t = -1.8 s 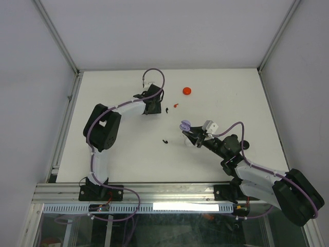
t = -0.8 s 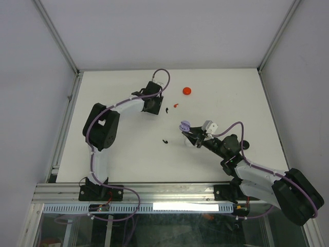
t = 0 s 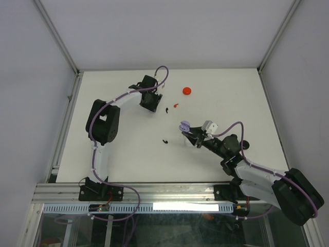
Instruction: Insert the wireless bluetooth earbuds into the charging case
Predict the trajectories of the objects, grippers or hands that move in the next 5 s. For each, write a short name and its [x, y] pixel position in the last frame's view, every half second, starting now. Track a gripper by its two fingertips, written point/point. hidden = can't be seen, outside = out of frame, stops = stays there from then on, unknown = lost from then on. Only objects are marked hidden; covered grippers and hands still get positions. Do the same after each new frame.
robot's left gripper: [150, 109]/[155, 111] [152, 109]/[155, 111] [152, 110]/[154, 111] [151, 114]/[153, 115] [155, 109]/[157, 110] [167, 111]/[170, 111] [176, 117]/[179, 118] [185, 118]/[188, 119] [187, 121]/[190, 122] [187, 122]/[190, 123] [186, 123]/[189, 124]

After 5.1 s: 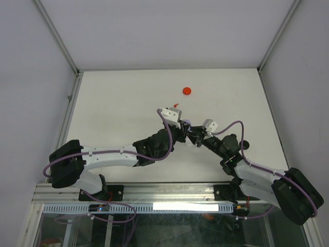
purple charging case: [186, 125] [187, 125] [185, 125] [181, 125] [178, 126] [176, 130] [175, 140] [183, 135] [202, 137] [200, 140] [198, 142]
robot's left gripper: [186, 123]/[189, 124] [183, 123]/[192, 126] [174, 116]/[189, 123] [172, 119]/[183, 127] [177, 129]/[182, 136] [176, 131]/[179, 138] [175, 127]/[178, 135] [155, 118]/[167, 123] [127, 111]/[146, 115] [120, 113]/[138, 116] [117, 113]/[135, 114]
robot's right gripper: [184, 129]/[186, 126] [184, 128]/[186, 126] [183, 130]/[185, 127] [178, 130]/[180, 127] [175, 133]/[176, 130] [174, 136]/[175, 133] [173, 146]/[174, 143] [182, 137]/[184, 136] [200, 141]/[203, 141] [194, 144]/[198, 145] [195, 137]/[207, 139]

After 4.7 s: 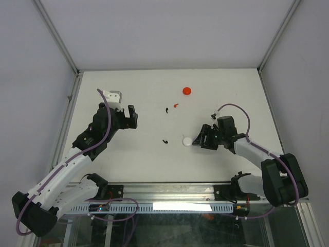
red charging case: [187, 91] [187, 91] [187, 91] hidden hidden [180, 97] [172, 106] [168, 117] [168, 121] stops
robot's left gripper: [118, 113]/[137, 115] [116, 112]/[135, 113] [116, 113]/[134, 114] [116, 113]/[134, 114] [117, 113]/[135, 114] [120, 114]/[137, 114] [131, 113]/[144, 111] [146, 119]/[153, 117] [161, 123]/[166, 122] [165, 121]/[168, 121] [164, 121]/[167, 122]
robot's right gripper: [193, 143]/[201, 146] [194, 122]/[206, 123] [186, 99]/[198, 96] [184, 92]/[193, 88] [184, 91]/[191, 88] [180, 97]/[187, 93] [169, 110]/[176, 105] [162, 122]/[169, 116] [164, 123]/[171, 117] [163, 123]/[170, 118] [163, 129]/[172, 120]

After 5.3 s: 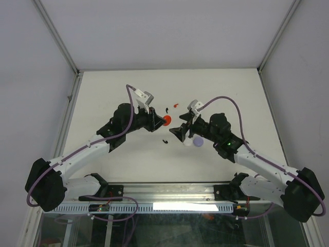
red charging case: [167, 120] [169, 124] [171, 128] [172, 130] [172, 128] [172, 123] [169, 124] [167, 125] [165, 127] [165, 130] [166, 132]
robot's left gripper: [164, 119]/[166, 121] [169, 122]/[170, 124] [170, 127]/[170, 130] [170, 129]/[171, 132] [164, 120]/[169, 130] [161, 120]/[166, 129] [167, 123]/[168, 130] [167, 125]/[168, 130] [167, 126]/[167, 130] [167, 132]/[167, 136] [167, 133]/[168, 137]
robot's right gripper: [169, 129]/[178, 117] [176, 134]/[181, 119] [173, 135]/[174, 123] [172, 132]/[172, 128] [173, 129]/[174, 127] [175, 121]/[176, 119] [169, 124]/[170, 121] [167, 126]/[167, 123] [166, 127]/[166, 124] [166, 133]/[166, 130] [166, 134]/[167, 131]

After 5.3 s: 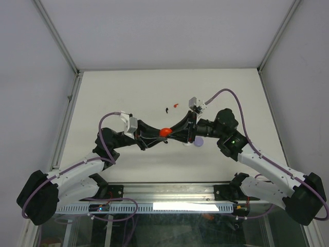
robot's left gripper: [167, 134]/[167, 137] [167, 132]/[167, 135] [166, 133]/[166, 136] [163, 131]/[164, 134] [163, 132]/[164, 134] [165, 136]/[165, 139] [165, 136]/[165, 139] [165, 138]/[166, 142] [163, 137]/[164, 140] [161, 138]/[163, 140] [159, 135]/[160, 138]
robot's right gripper: [166, 134]/[167, 131] [168, 132]/[169, 129] [168, 133]/[169, 131] [168, 129]/[168, 128] [168, 137]/[168, 125] [166, 137]/[166, 125] [164, 136]/[165, 124] [165, 132]/[167, 120] [166, 130]/[169, 119] [177, 116]/[186, 109] [201, 117]/[212, 115]

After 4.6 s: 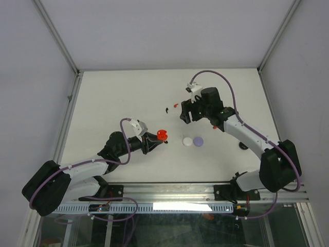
red charging case: [162, 135] [160, 133] [158, 132] [158, 132] [158, 133] [158, 133] [158, 133] [156, 131] [153, 129] [152, 129] [150, 130]
red earbud: [215, 127] [215, 127] [215, 127] [214, 128] [213, 130] [212, 131] [212, 131] [205, 127] [187, 121] hidden hidden
robot's left gripper: [161, 138]/[162, 141] [158, 135]/[160, 137] [157, 135]/[159, 137] [157, 135]/[159, 138] [157, 136]/[159, 138] [157, 136]/[159, 138] [157, 136]/[159, 138] [156, 133]/[158, 135] [153, 132]/[155, 134] stops
robot's right gripper: [181, 116]/[191, 111] [204, 118]/[215, 117] [207, 122]/[217, 123] [206, 128]/[215, 129] [206, 131]/[214, 131] [207, 130]/[212, 129] [209, 129]/[212, 129] [205, 127]/[206, 127] [185, 116]/[186, 116] [164, 119]/[165, 118] [152, 129]/[152, 128]

